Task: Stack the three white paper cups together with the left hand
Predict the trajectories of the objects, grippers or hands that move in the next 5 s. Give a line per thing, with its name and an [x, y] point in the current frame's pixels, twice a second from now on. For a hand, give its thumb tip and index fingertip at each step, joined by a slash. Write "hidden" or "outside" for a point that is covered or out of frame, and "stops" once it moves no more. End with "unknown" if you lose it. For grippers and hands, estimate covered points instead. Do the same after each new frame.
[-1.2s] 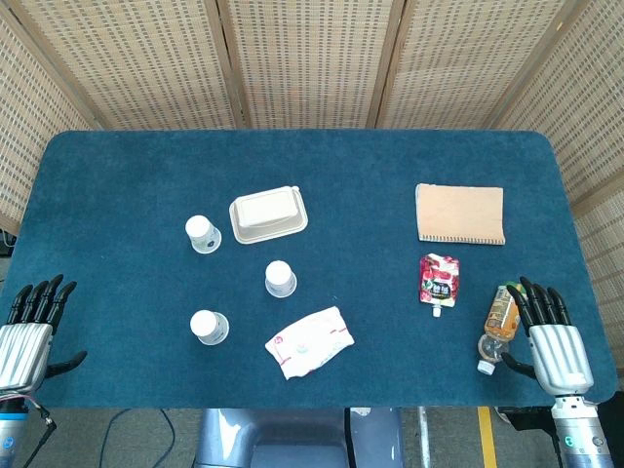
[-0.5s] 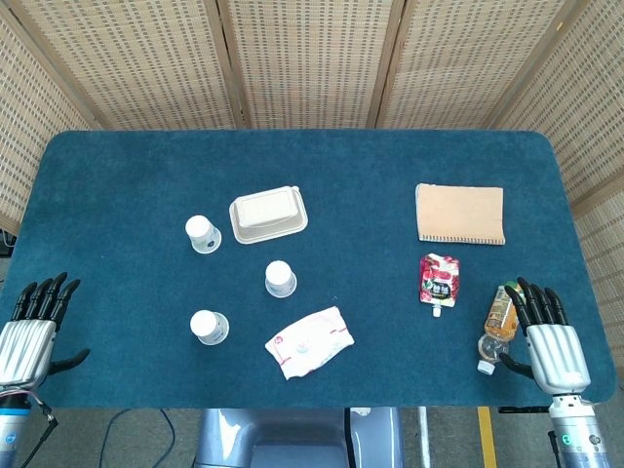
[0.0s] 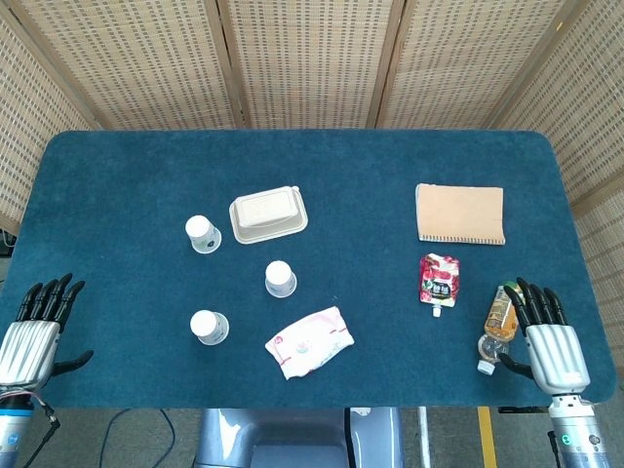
white paper cup: [209, 327] [209, 327] [209, 327] [210, 325] [217, 308] [250, 281] [276, 274] [279, 277] stops
left robot hand: [93, 352]/[84, 282] [136, 347]/[142, 293] [171, 345]/[184, 296] [197, 341]/[212, 297] [206, 324]/[217, 287] [239, 297]/[250, 261] [264, 289]/[278, 249] [248, 282]/[263, 230] [192, 257]/[198, 202] [180, 250]/[184, 201] [187, 247]/[191, 204]
right robot hand: [498, 355]/[504, 286] [500, 355]/[505, 286] [503, 353]/[510, 285] [506, 352]/[515, 284] [507, 352]/[517, 283] [513, 350]/[526, 281] [519, 347]/[534, 278] [520, 347]/[534, 279] [518, 349]/[532, 280] [521, 350]/[534, 282] [524, 350]/[537, 283]

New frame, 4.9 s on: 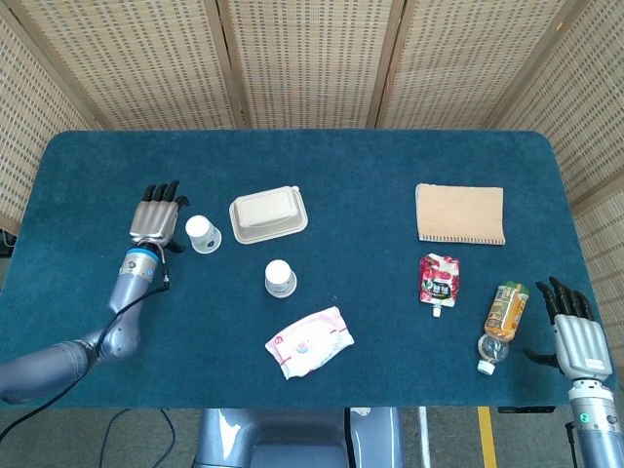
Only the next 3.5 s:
white paper cup: [203, 234] [208, 231] [207, 224] [232, 238] [260, 262] [269, 266] [275, 270] [278, 276]
left robot hand: [184, 249]/[188, 203] [200, 243]/[204, 209] [199, 235]/[202, 202] [219, 250]/[226, 214] [248, 271]/[259, 237] [258, 276]/[269, 242] [260, 280]/[272, 240] [258, 284]/[272, 227]

